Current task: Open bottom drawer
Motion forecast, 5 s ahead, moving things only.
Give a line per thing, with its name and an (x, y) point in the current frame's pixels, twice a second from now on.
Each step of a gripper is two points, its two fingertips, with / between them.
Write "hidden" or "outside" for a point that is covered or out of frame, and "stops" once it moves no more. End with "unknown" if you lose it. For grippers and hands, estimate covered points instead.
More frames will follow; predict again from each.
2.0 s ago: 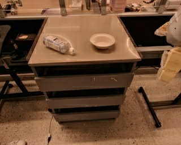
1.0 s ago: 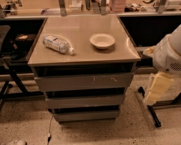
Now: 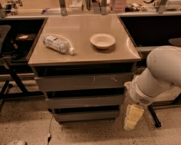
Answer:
robot gripper with yellow fingers: (128, 129)/(125, 84) (124, 133)/(122, 90) (115, 138)/(115, 101) (111, 141)/(113, 107) (107, 140)/(110, 107) (103, 137)/(106, 108) (99, 135)/(104, 108) (99, 136)/(104, 109) (99, 136)/(103, 110) (98, 135)/(103, 111) (97, 133)/(102, 112)

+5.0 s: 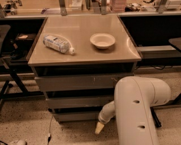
grey cabinet drawer: (86, 114) (86, 114) (86, 114) (86, 115) (86, 115) (86, 116) (87, 118) stops
robot gripper with yellow fingers: (97, 133)/(102, 112) (97, 132)/(101, 112) (97, 131)/(100, 112) (97, 131)/(99, 113) (97, 133)/(99, 114) (97, 136)/(99, 115) (98, 138)/(100, 117) (101, 142)/(102, 119) (100, 140)/(102, 118) (98, 137)/(100, 116) (97, 137)/(98, 117)

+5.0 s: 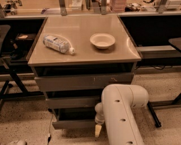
grey cabinet drawer: (87, 119) (87, 119) (87, 120) (87, 123) (87, 124) (88, 125) (88, 125) (88, 127) (88, 129) (88, 130) (88, 130)
robot gripper with yellow fingers: (97, 137)/(98, 117) (98, 139)/(100, 119) (100, 141)/(101, 121) (102, 144)/(103, 126) (103, 144)/(105, 129) (101, 144)/(103, 128) (100, 144)/(102, 127) (103, 144)/(105, 132) (107, 144)/(108, 137) (109, 144)/(109, 141) (113, 144)/(113, 142)

